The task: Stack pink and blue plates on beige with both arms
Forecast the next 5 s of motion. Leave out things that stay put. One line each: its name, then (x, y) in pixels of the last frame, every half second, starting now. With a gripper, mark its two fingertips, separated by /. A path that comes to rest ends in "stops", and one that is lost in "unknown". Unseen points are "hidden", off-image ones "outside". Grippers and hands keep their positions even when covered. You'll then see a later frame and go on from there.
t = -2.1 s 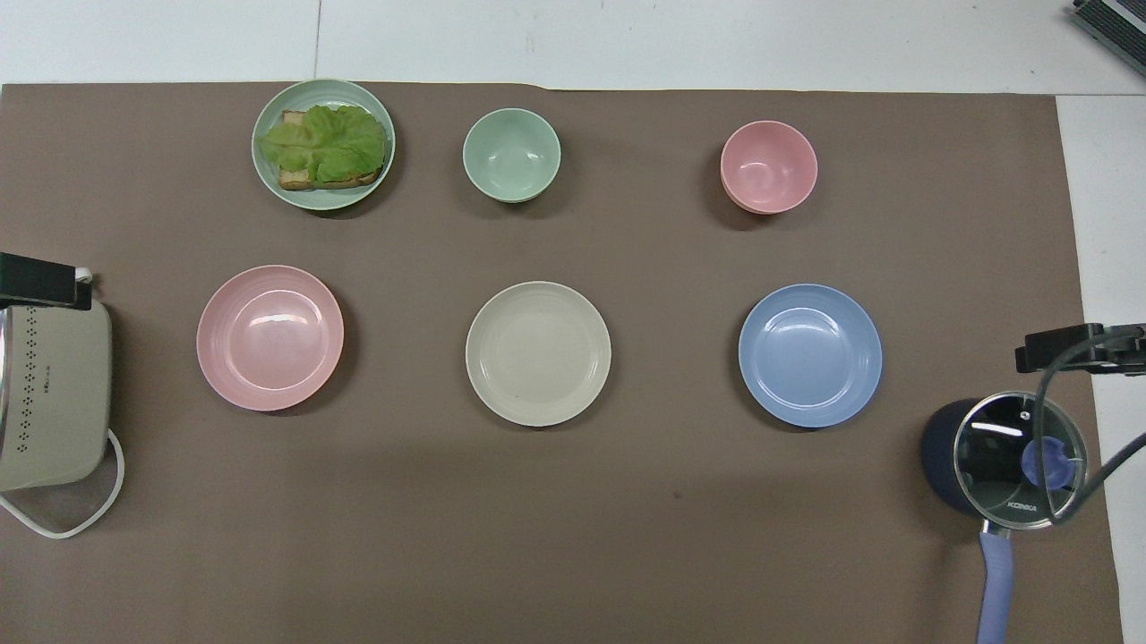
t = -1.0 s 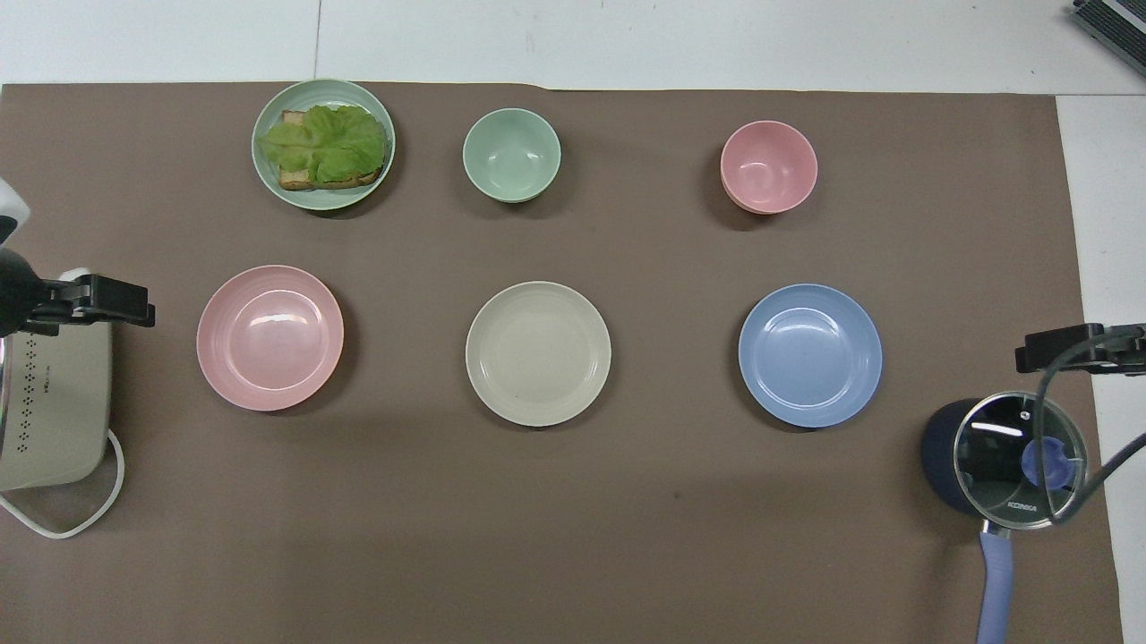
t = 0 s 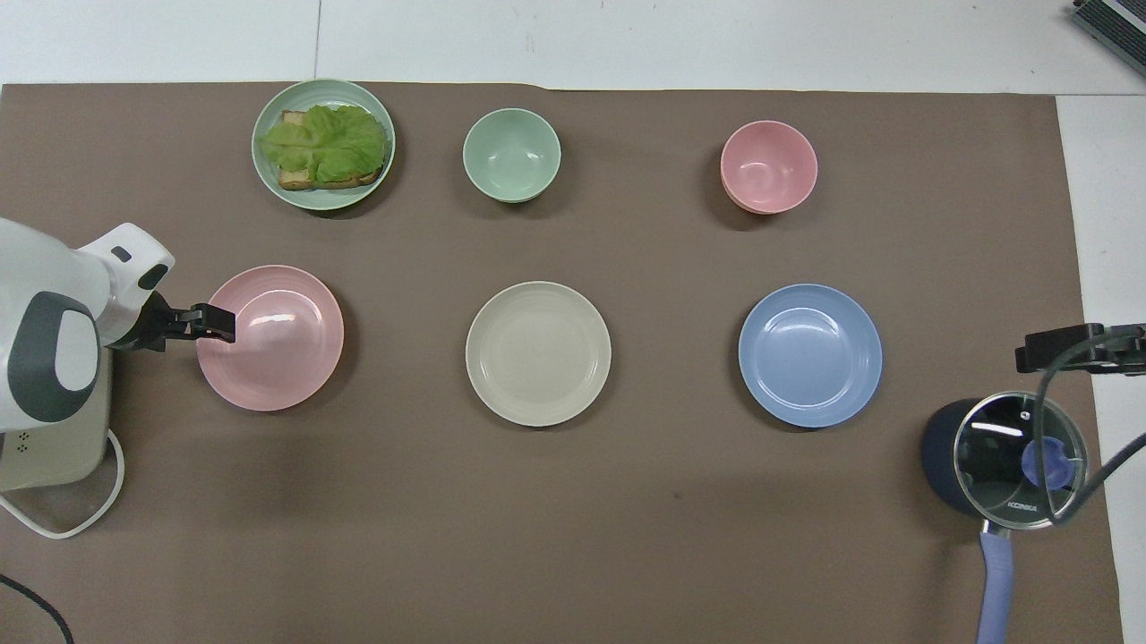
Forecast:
pink plate: (270, 336) (272, 338) (274, 341) (284, 344) (384, 337) (480, 331) (524, 337) (530, 347) stops
robot's left gripper: (227, 332)/(162, 341) (224, 350)/(178, 358) (211, 355)/(202, 357) (201, 350)/(197, 350) (310, 344)/(307, 345) (408, 340)/(404, 340) (458, 349)/(455, 349) (461, 355)/(453, 356) (483, 343)/(434, 353) (394, 309)/(329, 320) (250, 295)/(178, 303)
robot's right gripper: (1127, 363)/(1026, 360) (1127, 363)/(1026, 360) (1127, 363)/(1026, 360) (1127, 363)/(1026, 360) (1127, 363)/(1026, 360) (1134, 364)/(1033, 360) (1129, 363)/(1029, 359) (1083, 352)/(990, 349) (1009, 345)/(929, 346) (965, 346)/(896, 349) (932, 353)/(870, 352)

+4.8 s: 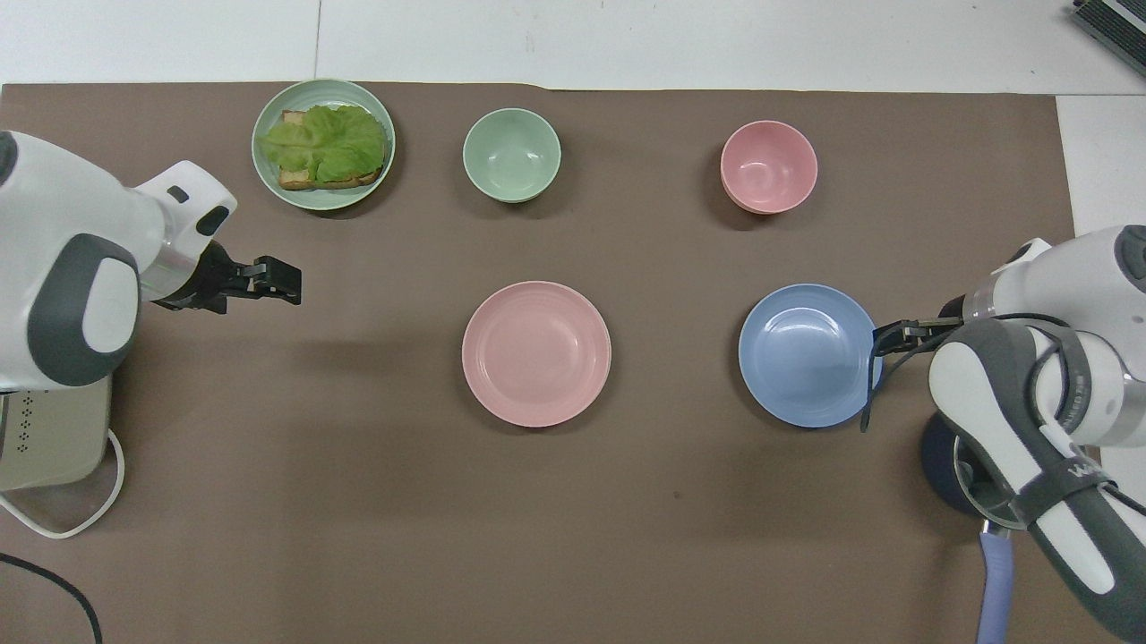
blue plate: (809, 354) (809, 354) (815, 357) (827, 355) (741, 345) (629, 335) (541, 332) (529, 343) (534, 349) stops
robot's left gripper: (293, 293)/(224, 303) (195, 297)/(114, 303) (140, 300)/(43, 305) (122, 301)/(24, 307) stops
robot's right gripper: (942, 348)/(878, 348) (919, 361)/(860, 359) (887, 364)/(873, 363) (906, 353)/(903, 353) (841, 341)/(838, 341) (706, 336)/(703, 336) (617, 334)/(613, 334) (602, 345)/(599, 345) (609, 347)/(606, 348) (625, 349)/(594, 349) (709, 299)/(644, 300)

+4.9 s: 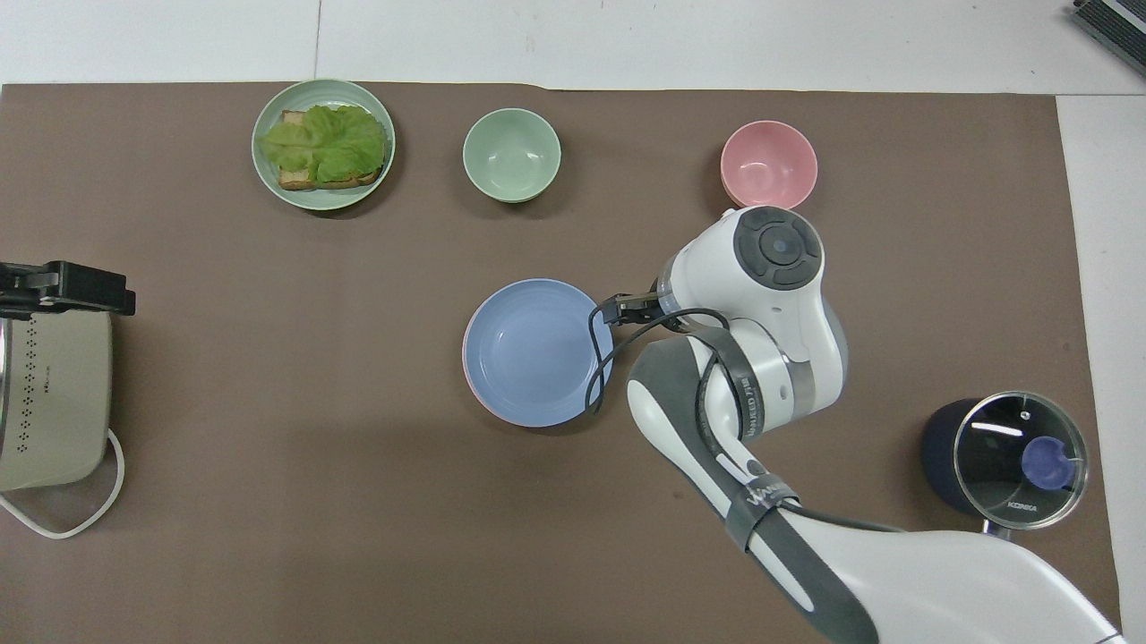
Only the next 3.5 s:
robot's right gripper: (690, 310)/(626, 313) (835, 266)/(762, 261) (1018, 291)/(932, 275) (1139, 323)/(1039, 310) (1140, 325)/(1039, 319) (1133, 325)/(1030, 323) (1119, 331)/(1017, 331) (1121, 335)/(1018, 334)

